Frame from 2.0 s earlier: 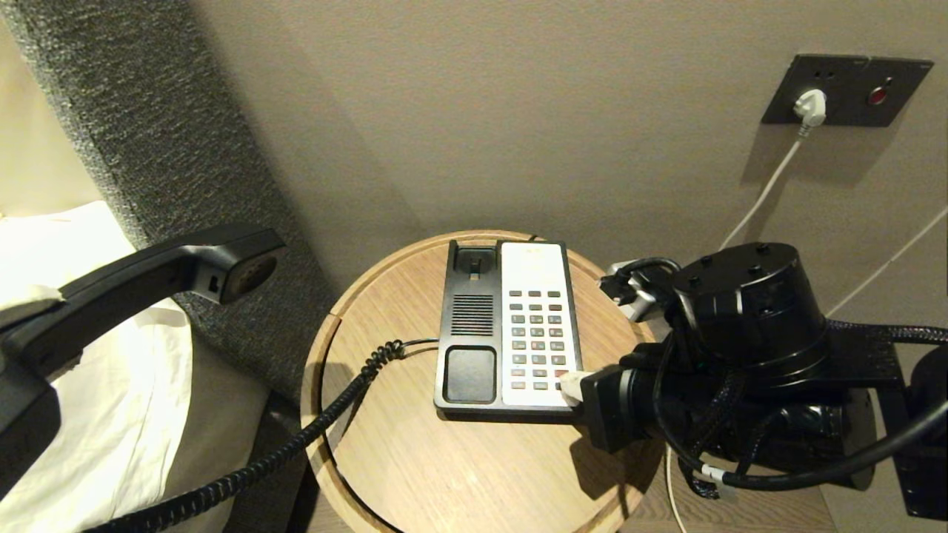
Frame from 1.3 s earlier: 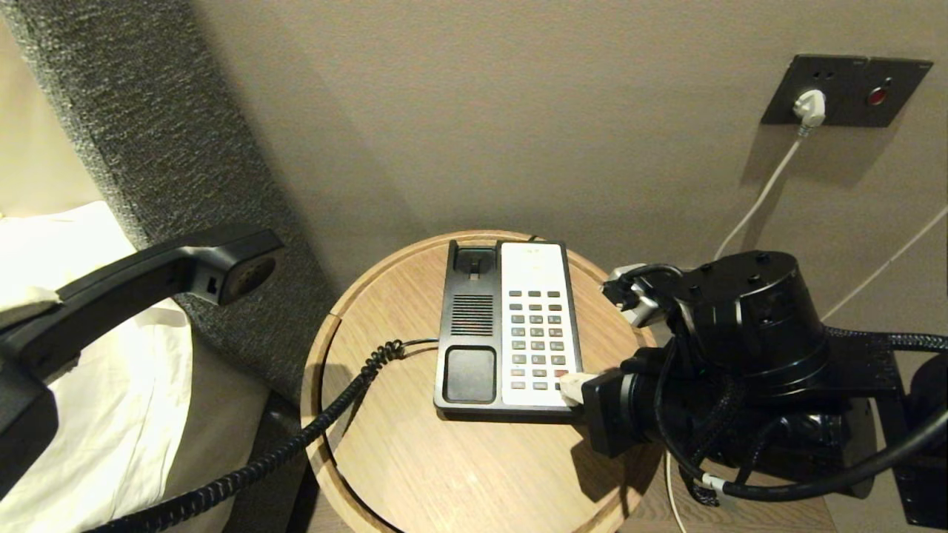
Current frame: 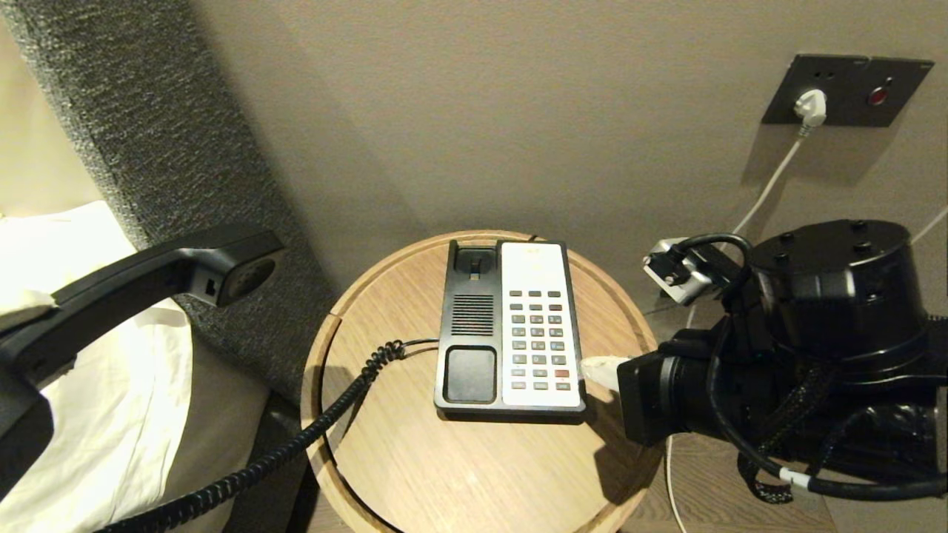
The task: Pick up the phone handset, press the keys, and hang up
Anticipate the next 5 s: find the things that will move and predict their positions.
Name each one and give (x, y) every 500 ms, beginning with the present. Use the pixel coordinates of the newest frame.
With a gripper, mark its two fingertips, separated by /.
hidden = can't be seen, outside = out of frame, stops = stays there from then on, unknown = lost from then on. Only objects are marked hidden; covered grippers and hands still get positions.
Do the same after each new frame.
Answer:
black phone handset: (105, 332) (162, 343) (242, 304) (323, 262) (368, 255) (405, 258) (433, 265) (450, 281) (464, 294) (470, 300) (475, 305)
robot's left gripper: (56, 342)/(32, 291) (130, 331)/(128, 298) (240, 269)/(264, 250) (312, 209)/(347, 199) (345, 225)/(382, 220) (383, 224)/(421, 219) (413, 227)/(450, 221) (433, 247)/(469, 244) (440, 256)/(475, 254) (447, 273)/(481, 272) (458, 289)/(492, 288)
robot's right gripper: (586, 365)/(588, 364) (623, 358)/(625, 358) (646, 349)/(648, 348) (653, 357)/(655, 357) (656, 355)/(658, 354) (651, 351)/(653, 351) (644, 349)/(646, 348) (657, 345)/(658, 345) (655, 348)/(656, 348) stops

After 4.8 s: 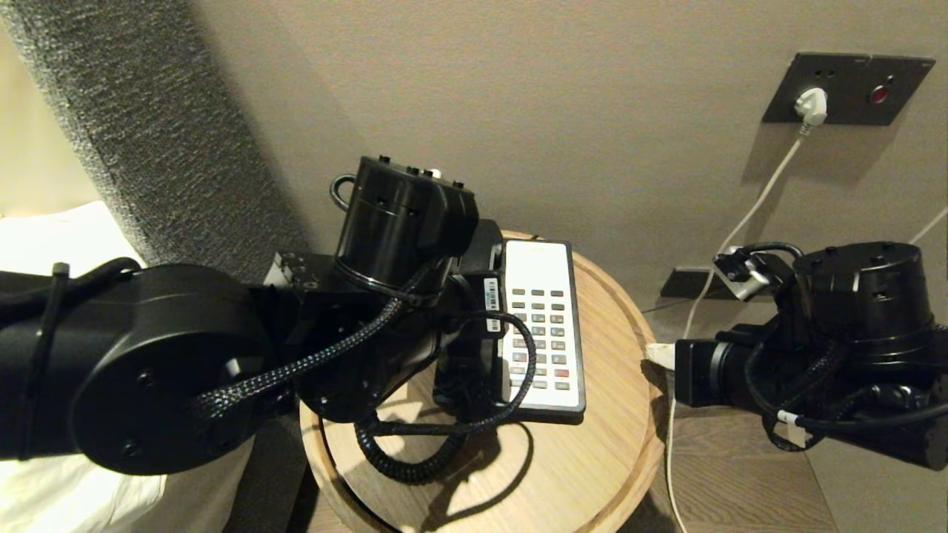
robot's left gripper: (456, 283)/(490, 282) (458, 297)/(492, 297) (459, 303)/(493, 303) (451, 280)/(486, 277) (451, 274)/(486, 271) (459, 286)/(493, 284) (461, 296)/(495, 295) (461, 297)/(494, 296) (459, 299)/(492, 298) (462, 299)/(495, 298) (448, 300)/(511, 299)

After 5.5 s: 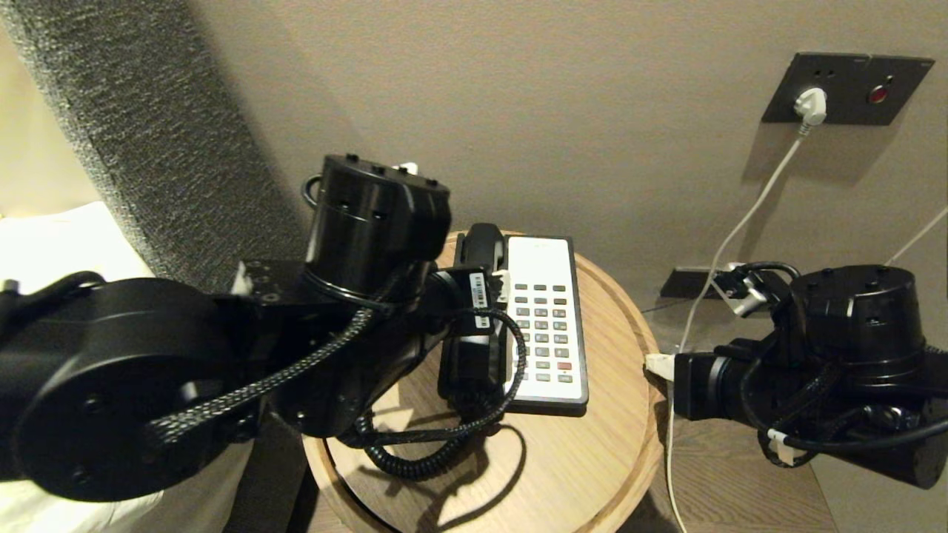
robot's left gripper: (421, 280)/(502, 273) (320, 274)/(344, 269) (197, 297)/(200, 296) (175, 300)/(178, 299) (176, 309)/(179, 307) (178, 313)/(181, 311) (175, 318)/(178, 316) (174, 321)/(177, 319) (174, 326)/(177, 325) stops
robot's right gripper: (649, 360)/(651, 359) (616, 333)/(617, 333) (597, 344)/(599, 344) (569, 357)/(570, 356) (578, 378)/(580, 377) (574, 378)/(575, 377) (570, 371)/(572, 371) (569, 376)/(570, 375) (565, 378)/(567, 378) (566, 374)/(567, 374) (569, 366)/(571, 366)

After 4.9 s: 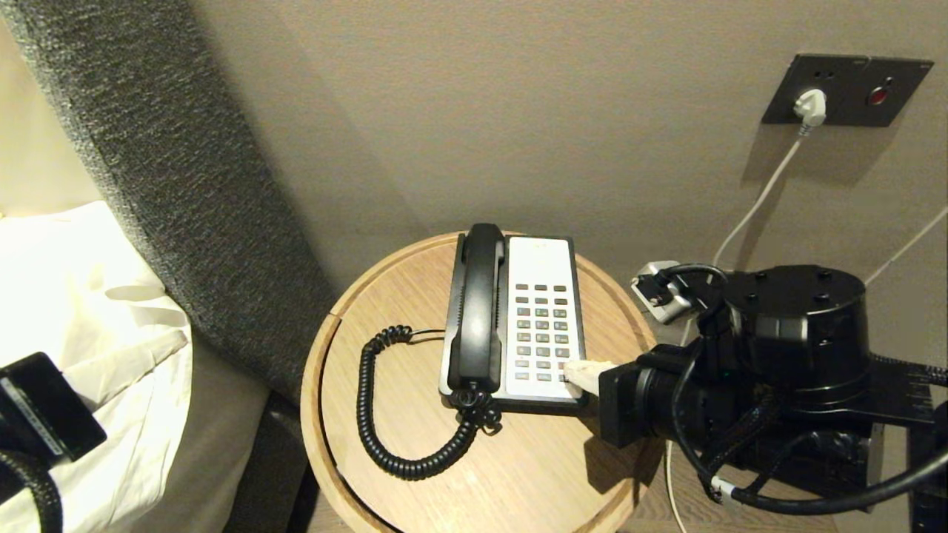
robot's left gripper: (173, 333)/(176, 331) (175, 338)/(178, 336) (174, 337)/(177, 336) (173, 341)/(176, 339) (170, 344)/(173, 342) (170, 347)/(173, 345) (168, 348)/(171, 347) (169, 352)/(172, 351) (167, 355)/(169, 353) (163, 369)/(166, 368) (138, 367)/(141, 365)
robot's right gripper: (569, 367)/(570, 367) (571, 373)/(573, 372) (571, 382)/(572, 382) (573, 384)/(575, 383) (575, 371)/(576, 371) (573, 370)/(574, 370) (574, 375)/(575, 375) (578, 388)/(580, 387) (580, 382)/(581, 382) (605, 355)/(607, 354) (654, 322)/(656, 322)

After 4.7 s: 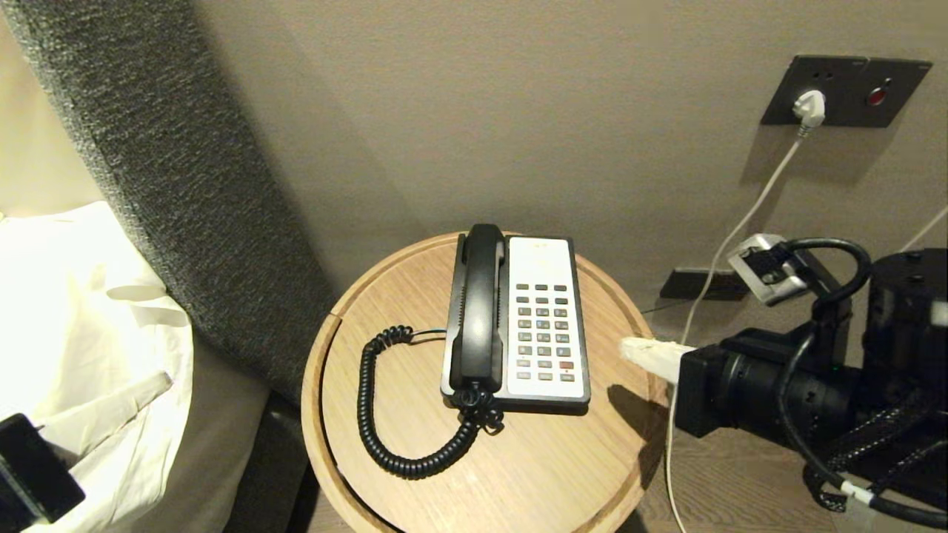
robot's left gripper: (159, 374)/(162, 373) (92, 361)/(95, 359) outside outside outside outside outside stops
robot's right gripper: (622, 346)/(624, 345) (679, 314)/(680, 314) (817, 318)/(818, 318) outside outside outside stops

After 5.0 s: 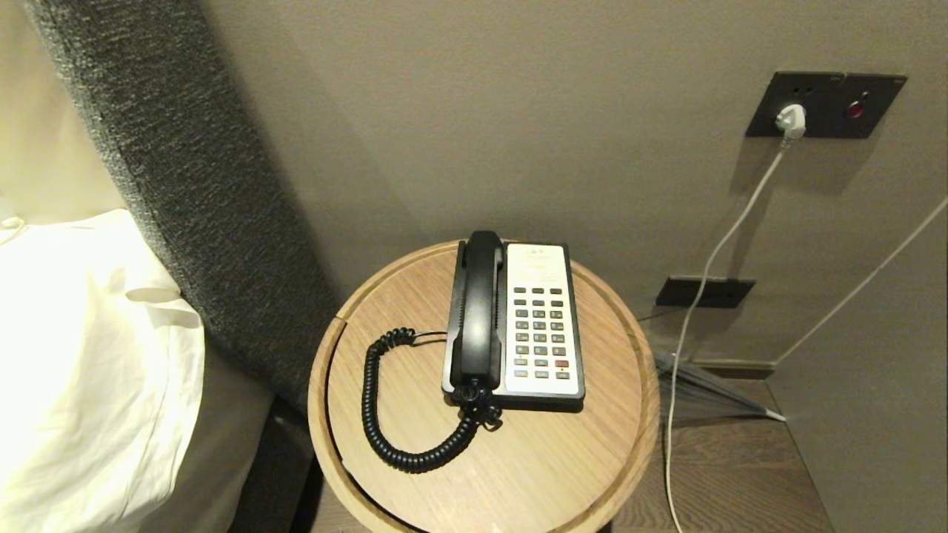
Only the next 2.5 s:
black phone handset: (478, 311) (478, 319) (478, 326) (478, 337) stops
phone base with white keypad: (514, 327) (511, 335) (507, 342) (505, 353) stops

